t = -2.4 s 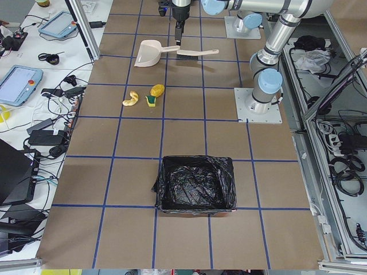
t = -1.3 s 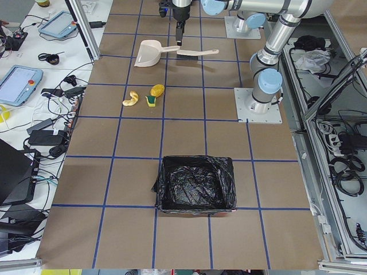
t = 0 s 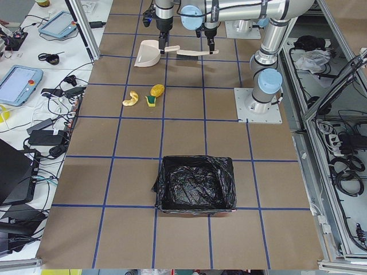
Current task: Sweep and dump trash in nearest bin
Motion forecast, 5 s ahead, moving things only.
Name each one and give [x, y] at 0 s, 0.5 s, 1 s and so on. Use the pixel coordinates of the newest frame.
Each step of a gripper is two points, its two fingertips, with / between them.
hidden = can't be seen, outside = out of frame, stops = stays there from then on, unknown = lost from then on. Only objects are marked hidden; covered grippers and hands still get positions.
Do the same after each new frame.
beige dustpan: [151, 53] [151, 53] [151, 53] [151, 53] [151, 53] [151, 53] [151, 52] [151, 52] [149, 50] [147, 46] [143, 45]
beige hand brush with black bristles: [195, 54] [195, 54] [195, 54] [195, 54] [195, 54] [194, 54] [193, 53] [192, 51] [192, 48] [192, 45] [191, 42]
robot's left gripper: [162, 54]/[165, 42] [158, 50]/[162, 40] [158, 49]/[162, 40] [162, 50]/[166, 41] [166, 52]/[170, 44] [168, 53]/[171, 46] [169, 54]/[173, 47] [171, 52]/[174, 46] [172, 52]/[174, 47] [169, 46]/[169, 46] [163, 41]/[163, 41]
robot's right gripper: [210, 54]/[208, 46] [211, 56]/[209, 49] [211, 57]/[211, 50] [212, 57]/[212, 51] [212, 56]/[212, 53] [212, 56]/[212, 54] [212, 56]/[212, 53] [210, 53]/[210, 51] [209, 50]/[209, 48] [209, 46]/[209, 43] [209, 44]/[209, 41]

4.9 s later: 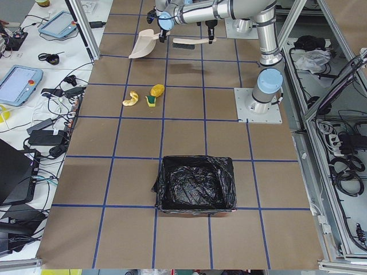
beige dustpan: [146, 44] [134, 48] [123, 53] [123, 75] [123, 97] [129, 112] [140, 122] [139, 127] [139, 124] [139, 122] [139, 121]
beige hand brush with black bristles: [192, 42] [191, 42] [191, 43] [188, 45] [184, 47] [181, 51] [178, 58] [175, 74] [176, 82] [172, 86] [168, 89]
robot's left gripper: [165, 42]/[165, 42] [157, 42]/[157, 42] [145, 53]/[145, 53] [137, 77]/[137, 77] [139, 106]/[139, 106] [147, 130]/[147, 130] [146, 141]/[146, 141] [142, 147]/[142, 147] [140, 144]/[140, 144] [137, 142]/[137, 142] [135, 142]/[135, 142]
robot's right gripper: [209, 44]/[209, 42] [209, 44]/[209, 41] [208, 44]/[208, 42] [204, 47]/[204, 44] [199, 53]/[201, 51] [195, 58]/[197, 56] [190, 66]/[193, 64] [187, 83]/[190, 80] [188, 92]/[191, 89] [188, 95]/[190, 92] [184, 98]/[186, 95]

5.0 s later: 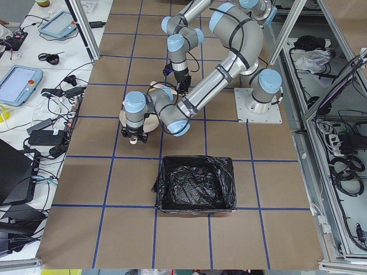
beige hand brush with black bristles: [168, 89] [162, 96] [160, 98] [156, 90] [150, 80] [144, 81] [138, 83] [137, 83] [138, 84] [140, 85] [141, 88]
robot's right gripper: [184, 98]/[186, 95] [180, 99]/[181, 96] [178, 98]/[177, 96] [181, 90]/[180, 87] [170, 81]/[171, 78] [159, 83]/[161, 81] [151, 88]/[153, 86] [151, 90]/[153, 88] [153, 90]/[155, 88] [155, 89]/[157, 87] [158, 92]/[160, 90]

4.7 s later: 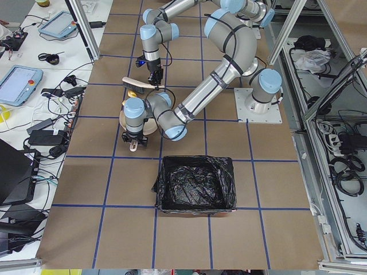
beige hand brush with black bristles: [141, 85] [141, 91] [145, 95] [148, 98] [152, 102] [153, 90] [154, 75] [167, 59] [179, 48] [187, 51] [195, 54]
curved yellow croissant: [131, 99] [129, 102] [129, 107] [129, 112] [129, 118] [129, 118] [129, 117] [127, 114] [125, 113] [123, 117] [121, 122]
yellow and green sponge: hidden hidden hidden hidden [149, 124] [149, 124] [149, 123] [149, 119] [150, 116] hidden hidden
robot's left gripper: [135, 146]/[135, 146] [136, 145]/[136, 145] [136, 145]/[136, 145] [136, 145]/[136, 145] [135, 145]/[135, 145] [135, 145]/[135, 145] [136, 143]/[136, 143] [138, 140]/[138, 140] [139, 134]/[139, 134] [141, 132]/[141, 132] [150, 143]/[150, 143]
robot's right gripper: [156, 90]/[158, 88] [159, 94]/[161, 92] [162, 96]/[162, 94] [166, 99]/[165, 97] [170, 101]/[168, 100] [172, 91]/[171, 90] [174, 70]/[174, 68] [184, 52]/[184, 49] [198, 47]/[198, 44] [209, 51]/[209, 48] [213, 53]/[212, 51]

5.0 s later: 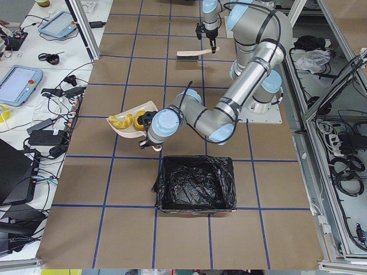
beige dustpan: [134, 121] [151, 133] [168, 144] [184, 155] [195, 163] [207, 172] [212, 173] [215, 172] [218, 171] [202, 161] [185, 151]
curved yellow croissant: [121, 122] [138, 137] [155, 152] [171, 166] [184, 175] [198, 185] [199, 189] [195, 191] [191, 193] [194, 194] [197, 194]
yellow-orange potato-like lump: [140, 120] [156, 132] [173, 143] [188, 153] [197, 161] [207, 169] [202, 172] [191, 174] [180, 176] stops
yellow and green sponge: hidden hidden hidden [197, 147] [206, 154] [215, 161] [212, 167] [204, 172] [196, 178] [198, 176] [202, 173]
robot's left gripper: [150, 144]/[150, 144] [170, 157]/[170, 157] [193, 167]/[193, 167] [215, 174]/[215, 174] [232, 179]/[232, 179] [241, 181]/[241, 181] [244, 177]/[244, 177] [247, 169]/[247, 169] [249, 169]/[249, 169] [249, 168]/[249, 168] [230, 159]/[230, 159]
robot's right gripper: [213, 53]/[212, 51] [213, 54]/[213, 51] [213, 54]/[213, 52] [213, 54]/[213, 52] [213, 57]/[212, 50] [212, 56]/[210, 49] [208, 54]/[207, 46] [198, 39]/[197, 30] [195, 29]/[194, 20] [183, 8]/outside outside

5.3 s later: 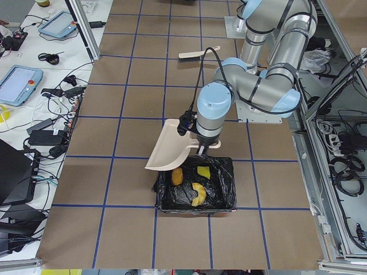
beige dustpan: [175, 145] [151, 116] [127, 88] [126, 68] [129, 58] [133, 52] [139, 51] [144, 50] [148, 50] stops
robot's left gripper: [204, 151]/[204, 151] [167, 122]/[167, 122] [152, 92]/[152, 92] [148, 69]/[148, 69] [150, 59]/[150, 59] [154, 51]/[154, 51] [160, 49]/[160, 49] [164, 48]/[164, 48] [166, 50]/[166, 50] stops

